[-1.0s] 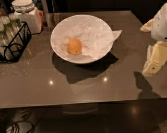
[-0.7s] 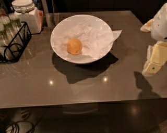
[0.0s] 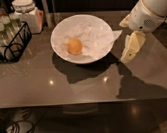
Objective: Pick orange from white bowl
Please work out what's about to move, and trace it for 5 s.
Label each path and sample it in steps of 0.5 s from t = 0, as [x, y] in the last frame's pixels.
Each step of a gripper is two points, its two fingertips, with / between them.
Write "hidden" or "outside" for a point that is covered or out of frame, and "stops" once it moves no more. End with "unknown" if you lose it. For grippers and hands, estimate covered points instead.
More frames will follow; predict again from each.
robot gripper: [124, 61]/[120, 25] [109, 54]/[106, 22] [108, 54]/[106, 22] [102, 48]/[101, 19] [95, 43]/[93, 15] [93, 42]/[92, 20] [88, 44]/[88, 25] [83, 48]/[81, 30] [77, 52]/[75, 36] [76, 53]/[74, 38] [76, 53]/[76, 40]

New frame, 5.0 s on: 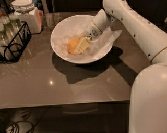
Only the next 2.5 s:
orange: [75, 46] [75, 46] [76, 46] [78, 45] [80, 39] [82, 34]
robot gripper: [76, 53]/[76, 40] [76, 53]/[77, 41] [77, 53]/[78, 41] [78, 51]/[79, 39] [80, 47]/[81, 33] [83, 42]/[83, 26]

